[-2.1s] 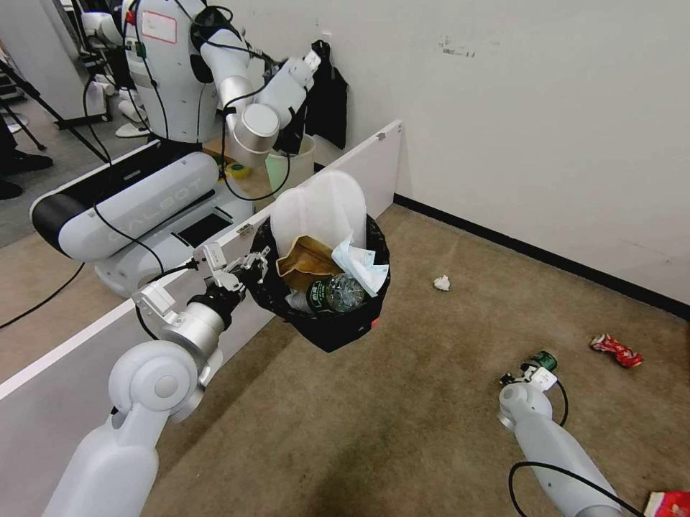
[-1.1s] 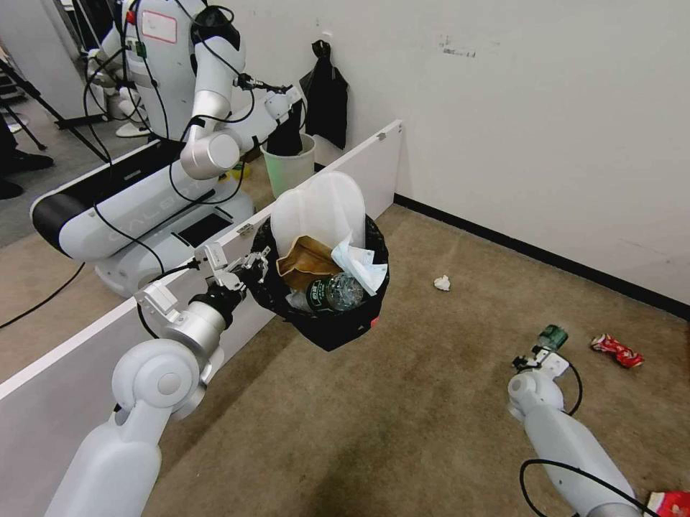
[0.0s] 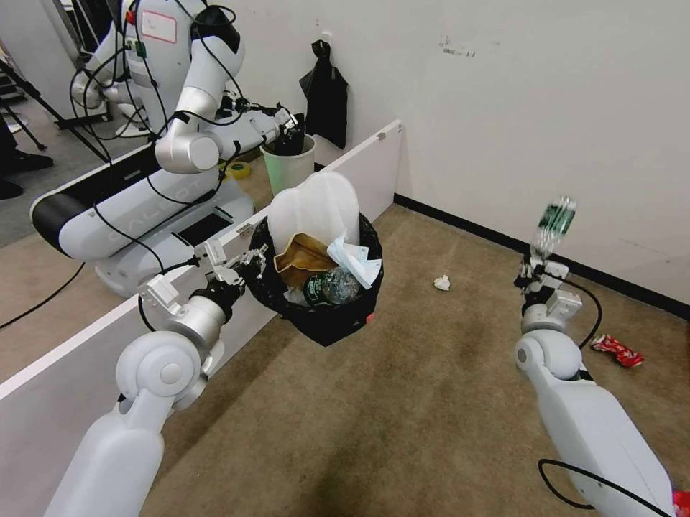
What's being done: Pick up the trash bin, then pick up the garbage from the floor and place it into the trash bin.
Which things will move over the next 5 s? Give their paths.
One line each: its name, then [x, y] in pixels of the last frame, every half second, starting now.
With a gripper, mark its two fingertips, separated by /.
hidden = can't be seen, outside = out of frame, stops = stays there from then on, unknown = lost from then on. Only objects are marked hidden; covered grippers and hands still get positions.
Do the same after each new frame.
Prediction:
trash bin with black liner: [315, 275] [315, 284] [322, 294] [330, 303] [343, 308] stops
clear plastic bottle with green label: [553, 227] [541, 168] [504, 153] [467, 138] [415, 160] [382, 185] [370, 204] [370, 212] [364, 220] [359, 224] [359, 226]
robot's left gripper: [268, 241]/[269, 240] [268, 249]/[270, 248] [274, 256]/[276, 256] [285, 267]/[287, 266] [298, 272]/[299, 271] stops
robot's right gripper: [540, 268]/[528, 264] [530, 209]/[515, 208] [492, 180]/[477, 183] [459, 184]/[445, 190] [411, 205]/[399, 214] [388, 224]/[378, 236] [377, 245]/[368, 256] [381, 252]/[371, 261] [373, 260]/[363, 269] stops

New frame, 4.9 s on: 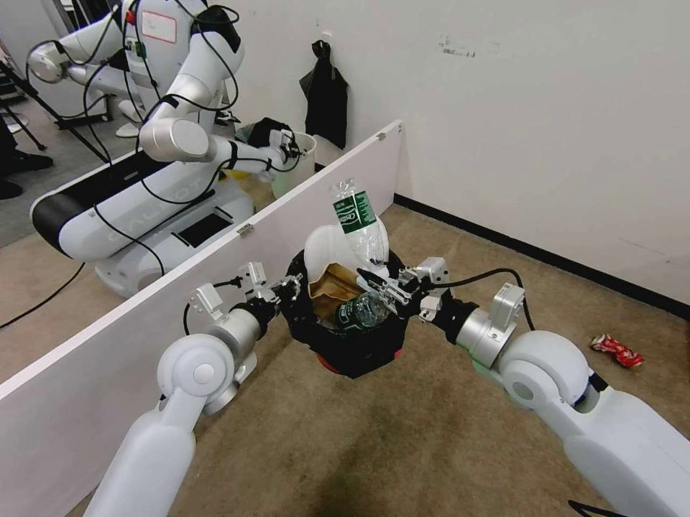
trash bin with black liner: [347, 310] [347, 310] [347, 310] [347, 310] [347, 310] [347, 309] [344, 308] [335, 306] [332, 304] stops
clear plastic bottle with green label: [359, 225] [358, 229] [356, 233] [355, 237] [344, 246] [333, 254] [324, 259] [318, 258] stops
robot's left gripper: [303, 273]/[304, 272] [302, 272]/[303, 272] [301, 272]/[303, 271] [303, 272]/[304, 272] [303, 272]/[304, 272] [302, 272]/[303, 271] [302, 272]/[303, 271] [290, 271]/[292, 271] [288, 270]/[290, 269] [289, 265]/[291, 265] [289, 258]/[290, 258]
robot's right gripper: [374, 264]/[363, 271] [375, 263]/[364, 270] [371, 273]/[360, 280] [372, 274]/[361, 282] [378, 270]/[362, 279] [390, 264]/[354, 287] [396, 258]/[357, 281] [403, 241]/[363, 265] [435, 208]/[390, 225] [526, 179]/[471, 180] [553, 177]/[495, 175]

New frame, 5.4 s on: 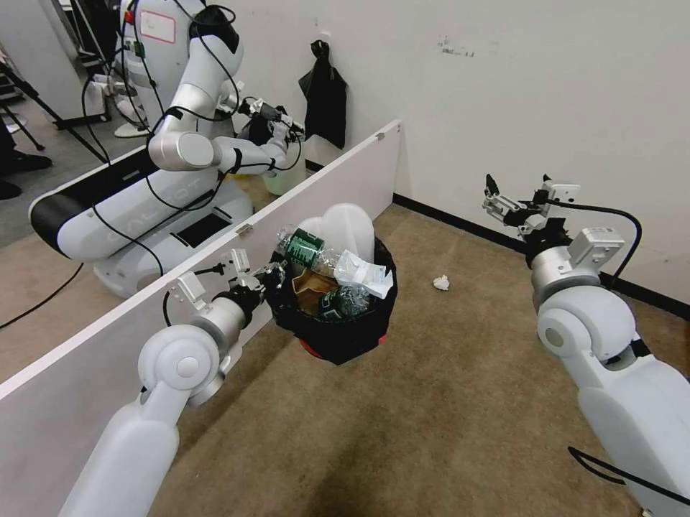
trash bin with black liner: [332, 297] [332, 297] [331, 291] [331, 289] [331, 288] [331, 286] stops
crushed red paper bowl: [674, 516] [634, 483] [604, 457] [604, 455] [595, 447] [563, 417] [532, 388] [524, 383] [517, 379] stops
robot's right gripper: [547, 178]/[490, 176] [543, 178]/[487, 177] [540, 179]/[485, 178] [535, 180]/[481, 179] [534, 180]/[481, 179] [535, 178]/[481, 177] [534, 178]/[480, 177] [533, 174]/[480, 173] [533, 174]/[479, 172] [534, 169]/[480, 168] [543, 160]/[487, 159]

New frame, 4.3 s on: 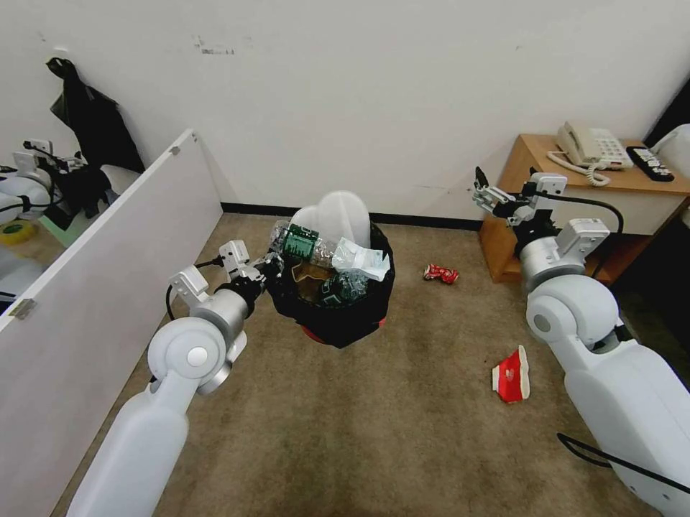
crushed red paper bowl: [512, 376] [513, 376] [513, 376] [513, 377] [518, 389] [521, 399] [524, 407] [528, 414] [529, 416] [541, 443] [546, 457]
robot's right gripper: [533, 171]/[479, 169] [538, 165]/[483, 164] [543, 157]/[486, 156] [543, 147]/[485, 148] [543, 147]/[485, 148] [537, 149]/[480, 151] [539, 149]/[481, 150] [538, 146]/[480, 147] [534, 145]/[476, 148] [532, 146]/[476, 149] [535, 142]/[479, 144]

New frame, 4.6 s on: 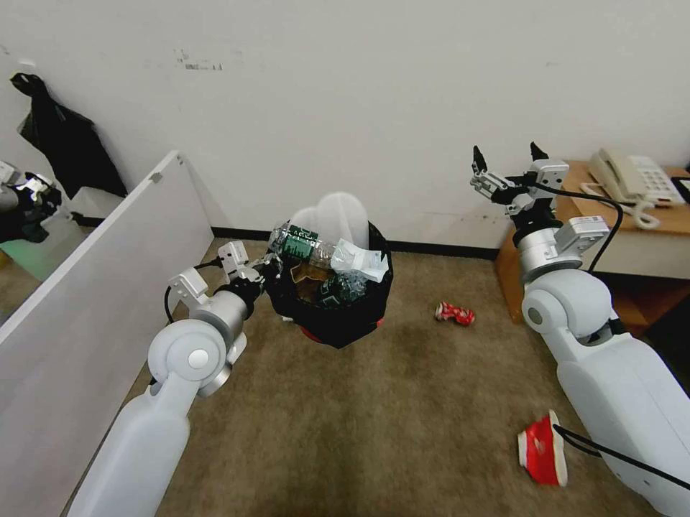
trash bin with black liner: [329, 282] [327, 282] [325, 281] [323, 281] [322, 281] [321, 281] [320, 281] [318, 281] [315, 282] stops
clear plastic bottle with green label: [305, 246] [304, 246] [302, 246] [301, 246] [300, 246] [298, 246] [297, 247] [295, 247] [293, 248] [290, 246] [288, 245]
crushed red paper bowl: [543, 450] [547, 458] [550, 466] [553, 473] stops
robot's left gripper: [283, 248]/[284, 247] [282, 246]/[283, 246] [281, 247]/[282, 246] [278, 247]/[279, 246] [277, 247]/[278, 246] [274, 248]/[276, 247] [273, 248]/[274, 247] [271, 249]/[273, 248] [269, 251]/[270, 250] [265, 249]/[267, 248] [264, 247]/[265, 247]
robot's right gripper: [533, 146]/[476, 149] [536, 141]/[479, 144] [519, 154]/[468, 152] [475, 215]/[430, 211] [457, 287]/[414, 284] [475, 316]/[433, 312] [502, 325]/[458, 320] [514, 350]/[469, 343] [530, 360]/[483, 354] [553, 351]/[504, 345] [573, 346]/[525, 339]

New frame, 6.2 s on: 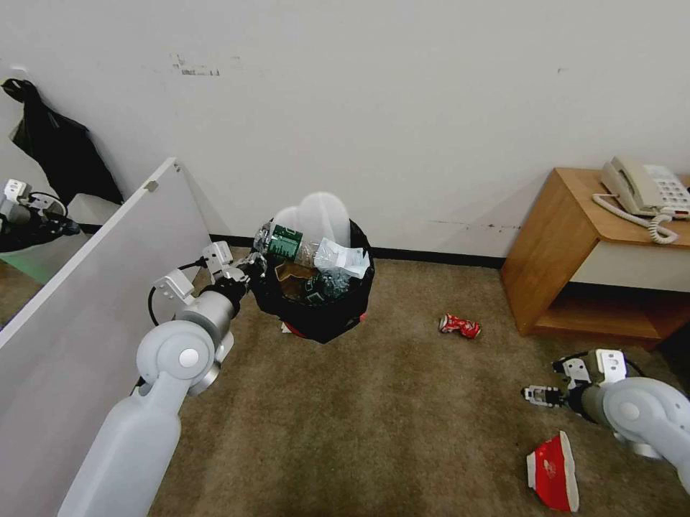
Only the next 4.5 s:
robot's right gripper: [570, 398]/[522, 393] [567, 417]/[520, 411] [579, 423]/[531, 416] [580, 433]/[532, 424] [574, 444]/[527, 434] [572, 447]/[525, 437] [576, 446]/[529, 436] [569, 443]/[529, 434] [565, 428]/[523, 420] [576, 430]/[533, 421]

